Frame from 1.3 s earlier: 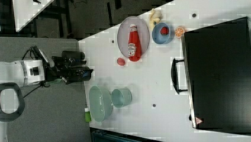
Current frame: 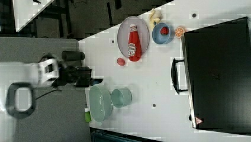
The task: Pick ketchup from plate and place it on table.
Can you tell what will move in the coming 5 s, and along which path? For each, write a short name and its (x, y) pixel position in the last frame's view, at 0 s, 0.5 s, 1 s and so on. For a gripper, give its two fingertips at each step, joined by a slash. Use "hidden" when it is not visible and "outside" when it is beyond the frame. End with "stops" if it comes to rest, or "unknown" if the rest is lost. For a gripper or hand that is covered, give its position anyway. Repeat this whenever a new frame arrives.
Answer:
red ketchup bottle: (134, 44) (134, 44) (134, 44) (134, 44) (134, 44) (134, 43) (132, 42) (130, 41) (103, 42) (101, 49) (124, 62)
black robot gripper: (102, 80)/(96, 82) (116, 72)/(110, 73) (126, 62)/(120, 62) (133, 52)/(126, 53) (140, 50)/(131, 51) (142, 49)/(131, 50) (141, 49)/(130, 50) (139, 49)/(128, 49) (114, 52)/(101, 54) (112, 60)/(99, 62) (133, 73)/(120, 74)

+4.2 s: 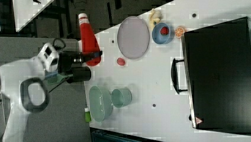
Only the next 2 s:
red ketchup bottle: (90, 42) (112, 55) (135, 68) (149, 76) (153, 77)
black robot gripper: (102, 53)/(88, 56) (122, 66)/(109, 68) (142, 80)/(131, 80) (150, 88)/(140, 88) (142, 88)/(133, 89)

